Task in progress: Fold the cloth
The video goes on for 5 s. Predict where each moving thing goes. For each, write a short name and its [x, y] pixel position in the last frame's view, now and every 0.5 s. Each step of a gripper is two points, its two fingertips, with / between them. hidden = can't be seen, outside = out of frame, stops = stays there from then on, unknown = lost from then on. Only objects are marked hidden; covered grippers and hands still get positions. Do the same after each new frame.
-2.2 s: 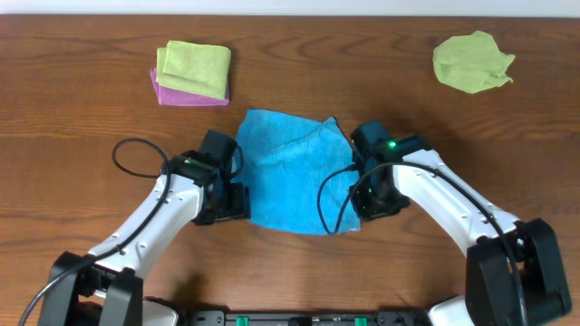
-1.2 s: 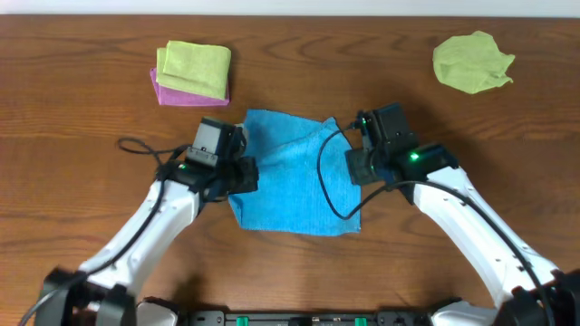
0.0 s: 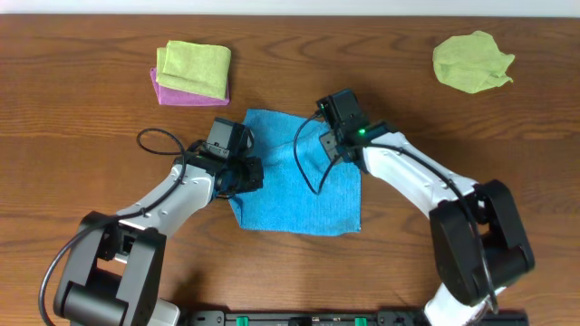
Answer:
blue cloth: [295, 174] [295, 174] [295, 174] [300, 170] [305, 166] stops
robot's left gripper: [259, 178]/[260, 178] [259, 178]/[260, 178] [259, 178]/[259, 178] [259, 178]/[259, 178] [258, 180]/[259, 179] [258, 177]/[259, 177] [237, 177]/[265, 170] [208, 194]/[239, 180] [224, 215]/[252, 201] [229, 207]/[254, 190] [244, 205]/[268, 189]
robot's right gripper: [332, 143]/[353, 131] [330, 137]/[349, 127] [325, 142]/[339, 133] [331, 136]/[335, 134] [357, 123]/[357, 123] [362, 113]/[389, 105] [356, 125]/[393, 121] [382, 173]/[413, 182] [368, 211]/[391, 221] [368, 205]/[387, 218] [368, 203]/[387, 217]

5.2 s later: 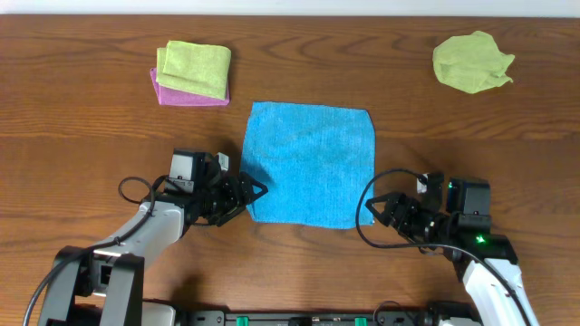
blue cloth: [308, 164] [308, 164] [308, 164] [308, 164] [308, 164] [309, 164] [309, 165] [310, 166] [309, 166] [307, 181] [312, 187]
robot's left gripper: [245, 206]/[266, 191] [251, 203]/[261, 197] [247, 207]/[266, 197] [248, 212]/[263, 204] [251, 207]/[257, 204] [256, 207]/[256, 206] [259, 208]/[260, 208] [260, 208]/[261, 208] [263, 210]/[263, 209] [256, 223]/[257, 223] [253, 226]/[254, 225]
robot's right gripper: [368, 203]/[387, 217] [367, 203]/[387, 218] [367, 203]/[387, 218] [367, 203]/[387, 219] [367, 203]/[387, 219] [368, 209]/[387, 224] [364, 202]/[378, 215] [361, 197]/[370, 208] [361, 207]/[361, 207] [366, 222]/[366, 222] [374, 230]/[374, 230]

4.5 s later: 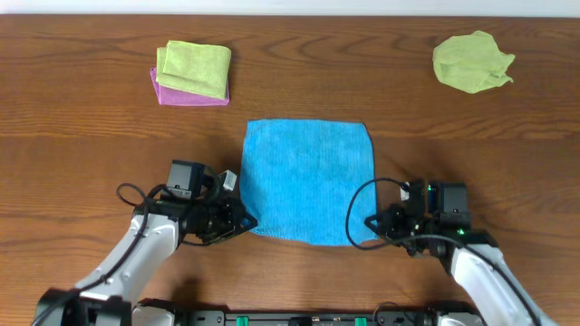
blue cloth: [307, 181] [312, 187] [314, 173] [315, 164] [316, 159] stops
robot's left gripper: [256, 223]/[257, 223] [253, 226]/[254, 225] [248, 183]/[249, 182] [253, 162]/[253, 161] [252, 145]/[253, 145] [255, 140]/[256, 139] [246, 143]/[260, 134] [253, 132]/[253, 132] [262, 152]/[262, 152] [260, 159]/[260, 159] [260, 161]/[260, 160]
robot's right gripper: [366, 222]/[366, 222] [374, 230]/[374, 230] [379, 190]/[379, 190] [380, 157]/[380, 157] [374, 139]/[374, 139] [377, 141]/[379, 142] [374, 143]/[388, 146] [387, 158]/[411, 167] [370, 169]/[392, 184] [366, 159]/[386, 175] [364, 157]/[364, 157]

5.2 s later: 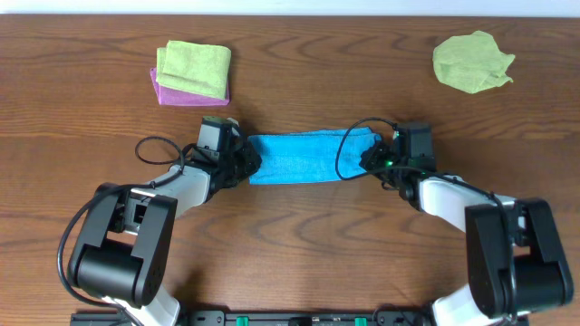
blue cloth: [314, 157] [307, 155] [295, 154] [288, 154] stops
robot's left gripper: [260, 161]/[260, 160] [261, 162]/[262, 161] [261, 162]/[262, 161] [261, 162]/[262, 161] [264, 163]/[264, 163] [260, 169]/[260, 169] [231, 162]/[232, 162] [226, 160]/[226, 160] [223, 162]/[230, 159] [218, 176]/[248, 160] [237, 184]/[264, 166]
robot's right gripper: [364, 155]/[364, 155] [349, 143]/[349, 143] [319, 133]/[319, 133] [288, 145]/[288, 145] [280, 154]/[280, 154] [276, 157]/[276, 157] [268, 160]/[280, 158] [259, 167]/[273, 163] [253, 166]/[269, 162] [342, 150]/[379, 150] [393, 202]/[437, 198]

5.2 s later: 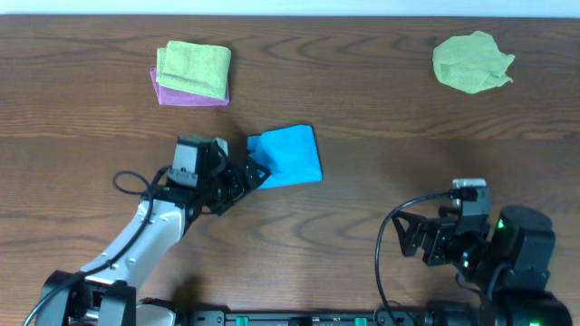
blue cloth: [285, 158] [285, 158] [285, 157] [289, 154] [295, 148] [301, 144] [307, 141] [309, 129] [289, 93] [241, 47] [216, 27]
robot's left gripper: [243, 192]/[269, 173] [242, 202]/[263, 179] [247, 194]/[267, 171] [258, 177]/[276, 154] [265, 173]/[284, 154] [273, 169]/[291, 157] [283, 166]/[284, 165] [293, 154]/[293, 154] [278, 66]/[278, 66] [224, 31]/[225, 30] [199, 15]/[200, 14]

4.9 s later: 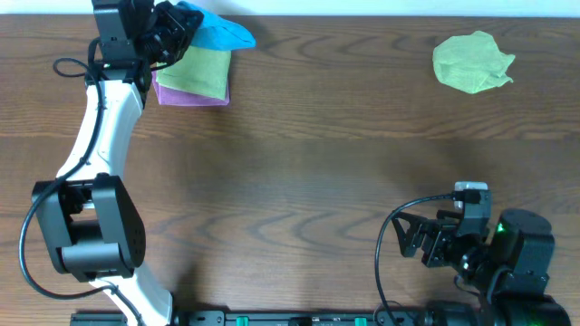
blue cloth: [216, 29] [218, 19] [220, 25] [215, 37] [207, 43] [199, 47] [194, 52] [193, 56] stops
robot's left gripper: [200, 17]/[201, 16] [202, 3]/[203, 2] [206, 9]/[206, 8] [195, 28]/[195, 28] [189, 42]/[190, 42] [171, 54]/[172, 53] [170, 70]/[170, 70] [163, 75]/[167, 73] [150, 84]/[171, 73] [147, 68]/[152, 65] [169, 24]/[170, 24]

